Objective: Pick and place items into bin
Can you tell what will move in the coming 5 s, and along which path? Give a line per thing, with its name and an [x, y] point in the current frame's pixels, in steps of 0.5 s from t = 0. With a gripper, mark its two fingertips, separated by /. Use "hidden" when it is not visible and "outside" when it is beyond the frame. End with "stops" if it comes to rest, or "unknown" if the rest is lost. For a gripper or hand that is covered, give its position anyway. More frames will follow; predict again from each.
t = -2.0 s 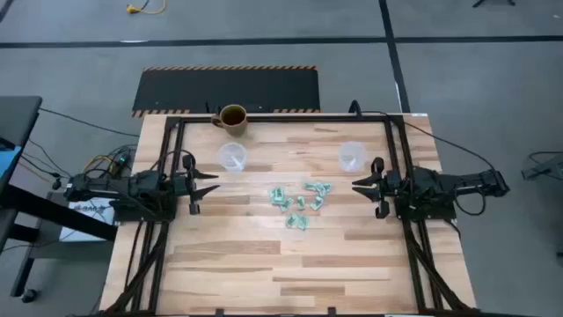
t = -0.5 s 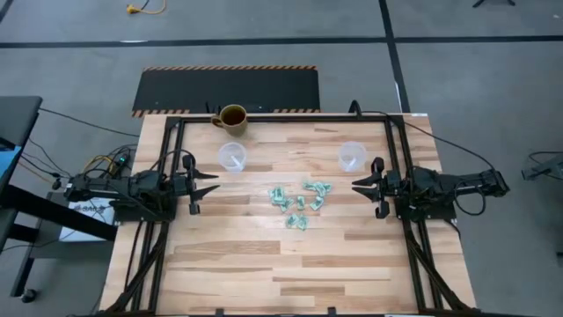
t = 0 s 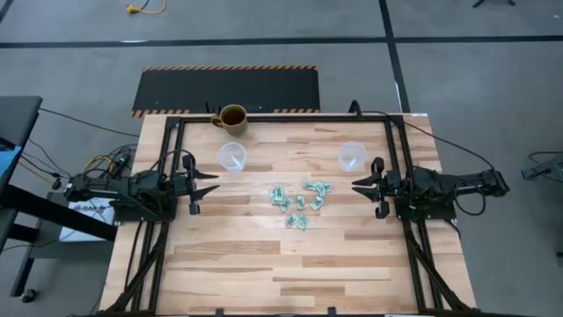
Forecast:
robot's right gripper: [352, 188]/[352, 184] [352, 188]/[352, 184] [352, 188]/[352, 184] [352, 188]/[352, 184] [352, 188]/[352, 184] [360, 180]/[360, 176] [381, 168]/[382, 163] [332, 181]/[333, 177] [334, 193]/[333, 189] [331, 197]/[330, 193] [330, 188]/[330, 184]

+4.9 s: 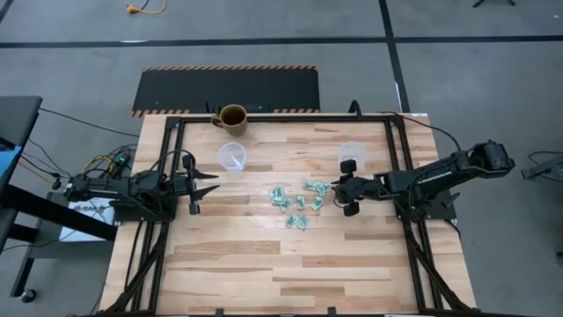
robot's right gripper: [331, 187]/[331, 184] [331, 192]/[330, 187] [331, 192]/[328, 183] [328, 190]/[325, 182] [328, 188]/[326, 184] [327, 187]/[326, 185] [327, 186]/[327, 186] [335, 187]/[335, 187] [344, 175]/[344, 175] [355, 157]/[355, 157] [355, 150]/[355, 150]

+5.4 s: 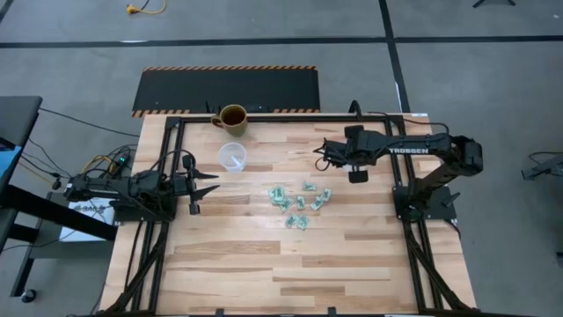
robot's right gripper: [353, 153]/[353, 153] [351, 163]/[350, 156] [330, 193]/[329, 184] [328, 203]/[328, 194] [327, 206]/[327, 198] [327, 202]/[327, 194] [327, 201]/[327, 194] [326, 202]/[325, 195] [326, 199]/[326, 192] [326, 202]/[325, 195] [327, 197]/[327, 196]

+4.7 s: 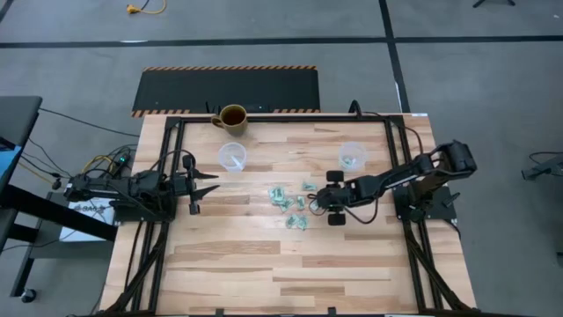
robot's right gripper: [325, 201]/[325, 194] [327, 197]/[327, 196] [327, 198]/[327, 195] [324, 199]/[324, 192] [324, 197]/[324, 194] [327, 187]/[327, 187] [345, 158]/[345, 158] [351, 155]/[354, 151] [324, 173]/[330, 163] [312, 191]/[314, 182] [305, 188]/[307, 181]

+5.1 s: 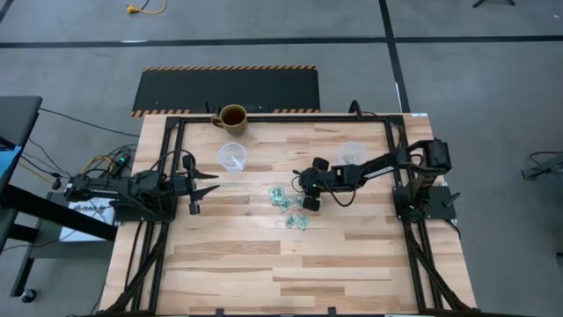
green wrapped candy: hidden [317, 203] [317, 203] [317, 203] [317, 203] hidden hidden hidden [348, 159] hidden hidden
robot's right gripper: [305, 187]/[306, 183] [313, 167]/[313, 167] [346, 152]/[346, 152] [342, 158]/[348, 154] [319, 189]/[323, 182] [314, 206]/[318, 197] [317, 205]/[318, 202] [332, 184]/[332, 183] [349, 159]/[350, 158] [354, 153]/[357, 151] [354, 154]/[358, 152]

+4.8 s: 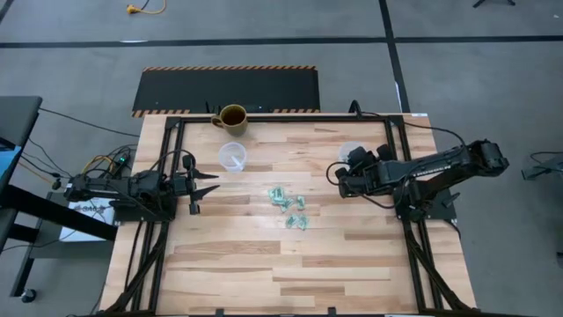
green wrapped candy: [301, 203] [301, 203] [301, 203] [301, 203] [301, 201] [299, 199] [300, 198] [313, 188] [332, 172] [350, 156] hidden
robot's right gripper: [354, 153]/[358, 151] [348, 159]/[352, 157] [314, 190]/[316, 186] [303, 203]/[304, 199] [299, 207]/[300, 202] [298, 205]/[299, 202] [300, 204]/[300, 204] [317, 178]/[317, 178] [346, 158]/[346, 158] [348, 160]/[349, 159] [345, 160]/[352, 156]

